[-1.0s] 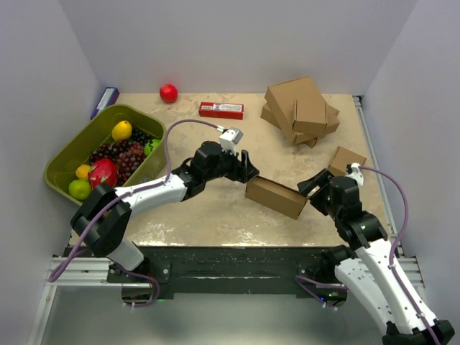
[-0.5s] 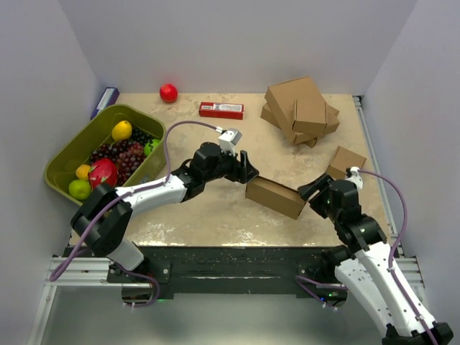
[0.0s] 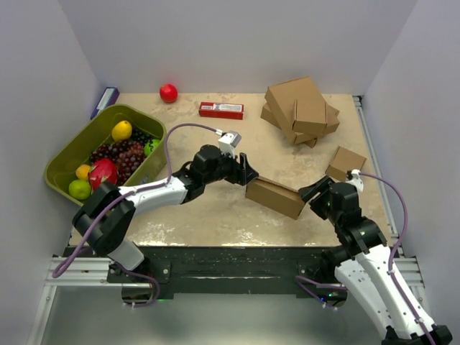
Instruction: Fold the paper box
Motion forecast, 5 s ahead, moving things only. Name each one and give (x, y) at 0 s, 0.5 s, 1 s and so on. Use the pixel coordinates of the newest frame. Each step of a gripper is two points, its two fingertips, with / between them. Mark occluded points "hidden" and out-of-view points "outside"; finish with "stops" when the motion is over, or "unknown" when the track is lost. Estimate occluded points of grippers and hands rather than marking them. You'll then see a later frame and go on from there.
robot's left gripper: (245, 168)/(257, 173) (245, 171)/(255, 176) (248, 175)/(254, 178) (248, 175)/(253, 177) (248, 175)/(253, 177) (249, 174)/(254, 177) (249, 174)/(253, 177) (248, 174)/(253, 176) (244, 177)/(249, 180) (231, 194)/(238, 198) (222, 182)/(238, 190)
robot's right gripper: (301, 190)/(311, 200) (301, 193)/(311, 202) (303, 195)/(309, 201) (306, 196)/(314, 203) (304, 200)/(310, 206) (303, 203)/(308, 208) (303, 205)/(306, 208) (301, 204)/(304, 206) (298, 206)/(302, 208) (295, 217)/(300, 221) (285, 205)/(303, 214)

